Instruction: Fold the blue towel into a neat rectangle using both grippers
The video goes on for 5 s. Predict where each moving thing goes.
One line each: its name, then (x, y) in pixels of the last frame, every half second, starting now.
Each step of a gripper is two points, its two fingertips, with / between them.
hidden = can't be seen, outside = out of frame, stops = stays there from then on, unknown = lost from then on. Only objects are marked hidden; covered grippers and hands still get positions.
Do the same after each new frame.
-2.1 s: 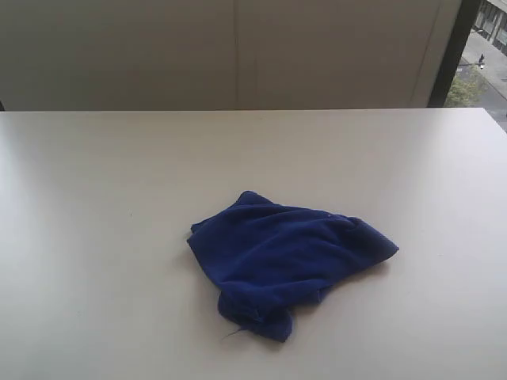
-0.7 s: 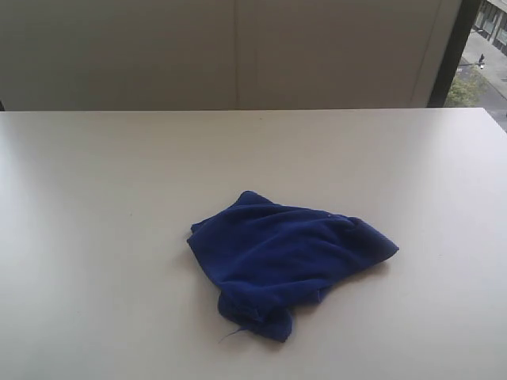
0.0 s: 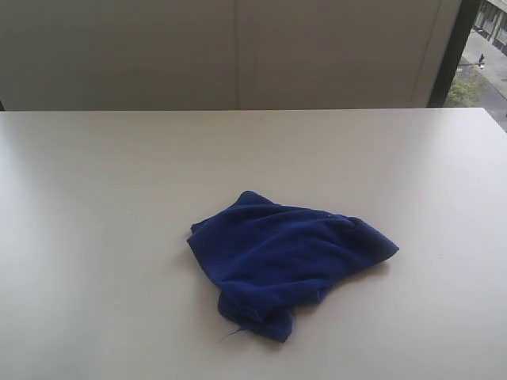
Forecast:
robot's left gripper: outside outside (70, 80)/(73, 83) (120, 252)/(120, 256) (267, 254)/(264, 297) (279, 275)/(273, 318) (284, 274)/(279, 304) (288, 268)/(273, 313) (285, 269)/(279, 287) (287, 257)/(282, 276) (285, 254)/(277, 293)

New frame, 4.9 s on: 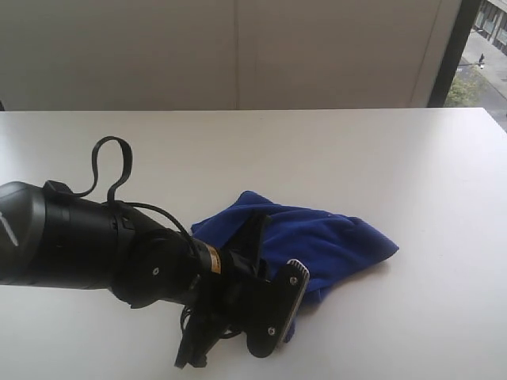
blue towel: (281, 257) (281, 257) (281, 257) (281, 257) (281, 257) (282, 255) (274, 234) (228, 193) (189, 207) (151, 222) (131, 222)
robot's left gripper: (285, 257)/(278, 290) (284, 260)/(280, 281) (285, 253)/(280, 288) (289, 239)/(286, 275) (285, 259)/(282, 288) (294, 233)/(294, 238) (262, 72)/(263, 78) outside outside outside outside
robot's right gripper: outside outside outside outside outside outside outside outside outside (367, 254)/(368, 254) (279, 248)/(296, 231)

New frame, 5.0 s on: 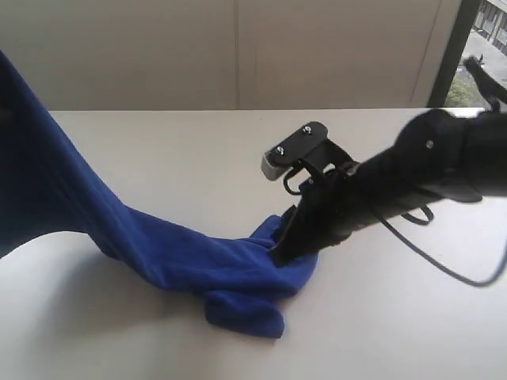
blue towel: (131, 222) (131, 222) (129, 221) (135, 212) (169, 176) (243, 147) (264, 128) (269, 169) (281, 216) (307, 265) (324, 286)
robot's left gripper: outside outside outside outside outside outside outside outside outside (118, 181)/(122, 184) (193, 215)/(197, 218)
robot's right gripper: (279, 248)/(296, 231) (307, 218)/(319, 203) (309, 250)/(319, 236) (321, 230)/(322, 229) (384, 103)/(385, 101) (487, 32)/(488, 30) outside outside outside outside outside

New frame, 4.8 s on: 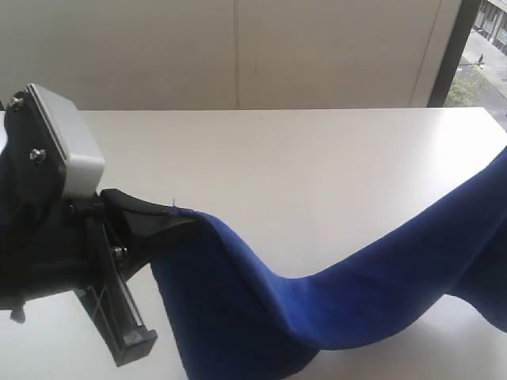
blue towel: (329, 281) (318, 292) (307, 304) (296, 309) (282, 306) (275, 302) (279, 295) (283, 288) stops
robot's left gripper: (167, 201)/(171, 204) (150, 261)/(152, 264) (17, 242)/(20, 245) outside outside outside (73, 180)/(76, 183) (42, 168)/(81, 194) (7, 115)/(65, 149) (47, 211)/(64, 216) (81, 253)/(84, 254)
robot's right gripper: outside outside outside outside outside outside (415, 176)/(417, 174) (402, 173)/(430, 147) (400, 163)/(434, 137) (415, 323)/(422, 280) (479, 370)/(472, 335)

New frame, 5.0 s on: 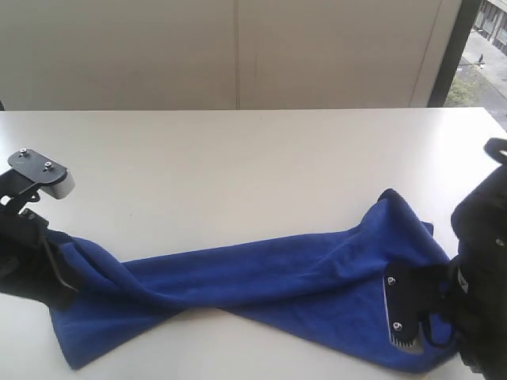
blue towel: (285, 287) (277, 284) (275, 284) (260, 278) (245, 264) (240, 250) (236, 239) (234, 230) (234, 230) (218, 239) (205, 248)
robot's left gripper: (81, 253)/(84, 254) (83, 246)/(86, 247) (83, 242)/(86, 243) (83, 242)/(86, 243) (85, 244)/(88, 245) (92, 242)/(94, 243) (94, 243)/(97, 244) (137, 281)/(140, 283) (148, 310)/(151, 311) outside (80, 354)/(82, 356)
robot's right gripper: (479, 370)/(472, 335) (459, 343)/(448, 307) (443, 330)/(439, 316) (456, 277)/(456, 276) (448, 173)/(449, 172) (394, 100)/(395, 99) (371, 75)/(381, 63) (369, 138)/(384, 130) (425, 102)/(425, 102) (459, 110)/(459, 110) (459, 112)/(459, 112)

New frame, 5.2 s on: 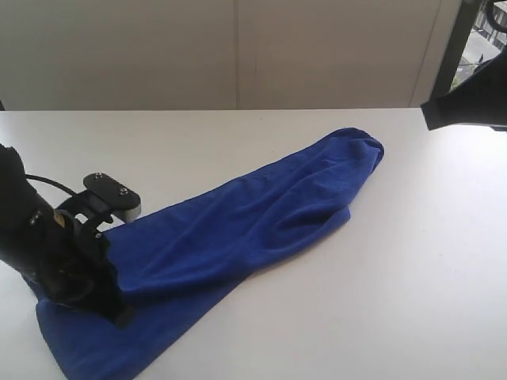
blue towel: (202, 249) (202, 249) (196, 253) (172, 276) (158, 286) (152, 286) (151, 287) (151, 287) (168, 281) (191, 275) (204, 271)
robot's left gripper: (129, 280)/(132, 281) (156, 302)/(158, 304) (135, 334)/(137, 336) outside (79, 342)/(81, 345) (130, 222)/(133, 223) (56, 177)/(60, 178) (12, 223)/(15, 224) (11, 226)/(14, 228) (49, 248)/(53, 249) (126, 279)/(129, 280)
robot's right gripper: (457, 109)/(457, 109) (454, 120)/(454, 120) (454, 120)/(454, 120) (453, 119)/(453, 119) (451, 121)/(451, 121) (387, 165)/(387, 165) (323, 174)/(324, 174) (311, 194)/(311, 194) (373, 193)/(373, 193) (411, 155)/(411, 155) (433, 236)/(433, 236)

